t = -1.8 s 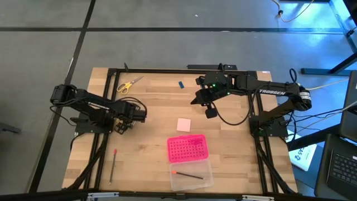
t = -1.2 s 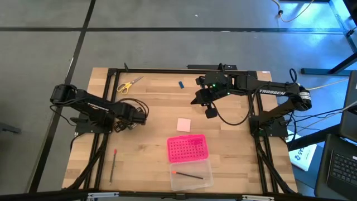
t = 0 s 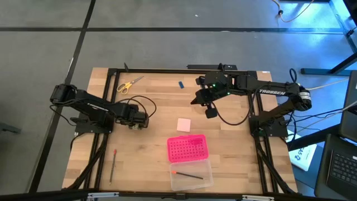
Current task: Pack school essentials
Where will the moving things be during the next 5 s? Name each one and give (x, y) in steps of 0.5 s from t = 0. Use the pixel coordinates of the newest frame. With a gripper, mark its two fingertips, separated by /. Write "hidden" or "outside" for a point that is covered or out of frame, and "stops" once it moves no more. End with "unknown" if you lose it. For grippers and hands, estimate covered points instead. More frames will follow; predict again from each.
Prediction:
clear pencil case with pink lid: (189, 162) (189, 162) (189, 162) (189, 162) (189, 162) (189, 162) (189, 162) (189, 162) (188, 162) (184, 164) (182, 165)
yellow crayon box: (134, 121) (142, 123) (149, 125) (151, 129) (150, 132) (150, 134) (150, 135) (150, 135) (150, 135) (151, 136) (155, 138)
black pencil with orange eraser: (187, 175) (187, 175) (187, 175) (187, 175) (187, 175) (187, 175) (187, 175) (187, 175) (187, 176) (183, 179) (181, 180)
robot's left gripper: (132, 123)/(141, 125) (137, 123)/(145, 126) (144, 125)/(151, 131) (145, 133)/(151, 140) (144, 136)/(150, 143) (143, 137)/(149, 145) (143, 137)/(149, 145) (143, 137)/(149, 145) (143, 137)/(149, 145) (143, 138)/(149, 145) (148, 139)/(151, 149)
robot's right gripper: (191, 104)/(191, 104) (191, 104)/(191, 104) (191, 104)/(191, 104) (191, 104)/(191, 104) (201, 114)/(201, 114) (221, 133)/(221, 133) (218, 151)/(218, 151) (213, 151)/(213, 151) (209, 153)/(209, 152) (201, 155)/(201, 154) (202, 149)/(202, 149)

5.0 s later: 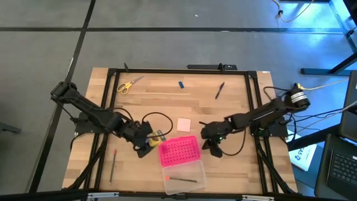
yellow crayon box: (155, 138) (161, 147) (172, 163) (175, 171) (177, 172) (177, 171) (177, 172) (177, 172) (176, 174) (177, 176) (178, 179)
robot's left gripper: (148, 139)/(151, 149) (155, 147)/(157, 157) (167, 163)/(167, 174) (172, 170)/(171, 182) (174, 169)/(173, 181) (174, 169)/(173, 180) (174, 169)/(173, 180) (174, 169)/(173, 181) (173, 172)/(172, 183) (173, 173)/(172, 185) (173, 172)/(172, 186)
robot's right gripper: (202, 149)/(202, 149) (203, 137)/(203, 136) (205, 137)/(205, 137) (205, 135)/(205, 135) (208, 143)/(208, 143) (213, 150)/(213, 149) stops

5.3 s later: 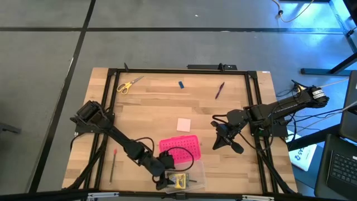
clear pencil case with pink lid: (182, 164) (182, 164) (182, 163) (182, 162) (182, 161) (182, 159) (182, 159) (181, 158) stops
yellow crayon box: (178, 181) (178, 181) (178, 180) (178, 177) (177, 173) (177, 170) (177, 170) (176, 168) stops
black pencil with orange eraser: (181, 180) (181, 180) (181, 179) (180, 175) (180, 171) (180, 168) (180, 168) (179, 166) stops
robot's left gripper: (175, 169)/(175, 184) (175, 168)/(175, 182) (173, 167)/(174, 181) (173, 164)/(174, 177) (173, 164)/(174, 177) (168, 146)/(172, 159) (168, 138)/(172, 148) (168, 134)/(171, 143) (167, 126)/(171, 136) (161, 123)/(167, 131) (133, 141)/(143, 146)

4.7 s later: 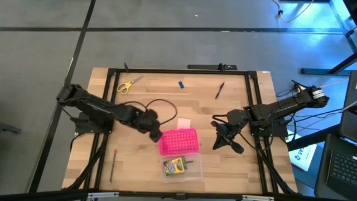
gray pencil with red eraser: (113, 166) (113, 166) (113, 166) (113, 166) (113, 166) (113, 166) (113, 166) (113, 167) (114, 167) (114, 167) (122, 168)
robot's left gripper: (149, 128)/(157, 134) (128, 148)/(139, 152) (117, 154)/(129, 156) (115, 152)/(126, 154) (113, 151)/(124, 153) (112, 153)/(123, 155) (113, 154)/(123, 156) (116, 154)/(121, 155) (116, 155)/(119, 155) (118, 154)/(119, 155) (125, 158)/(126, 158)
robot's right gripper: (213, 149)/(213, 149) (213, 149)/(213, 149) (213, 149)/(213, 149) (209, 145)/(209, 145) (206, 141)/(206, 141) stops

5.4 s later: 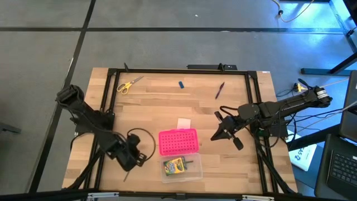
gray pencil with red eraser: (133, 165) (160, 147) hidden hidden hidden hidden hidden (177, 157) (181, 160) stops
robot's left gripper: (138, 155)/(139, 155) (163, 141)/(164, 142) (178, 139)/(179, 140) (181, 145)/(181, 146) (180, 148)/(180, 149) (180, 148)/(180, 150) (180, 150)/(180, 151) (180, 149)/(180, 152) (180, 149)/(180, 153) (172, 143)/(173, 146) (158, 139)/(160, 143)

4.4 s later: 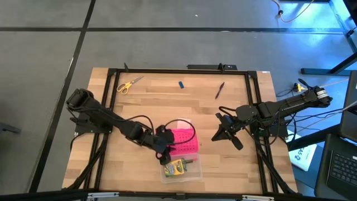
robot's left gripper: (175, 146)/(176, 149) (160, 139)/(162, 142) (152, 146)/(154, 149) (151, 147)/(153, 150) (151, 147)/(153, 150) (151, 147)/(153, 150) (152, 144)/(154, 147) (155, 137)/(158, 139) (155, 124)/(157, 126) (154, 110)/(156, 112) (154, 107)/(156, 109)
robot's right gripper: (212, 140)/(212, 140) (208, 133)/(208, 133) (209, 147)/(209, 147) (203, 149)/(203, 149) (196, 147)/(196, 146) (193, 143)/(193, 143) (208, 115)/(208, 115) (214, 99)/(214, 99) (215, 94)/(218, 94) (216, 90)/(220, 91) (217, 93)/(220, 95)

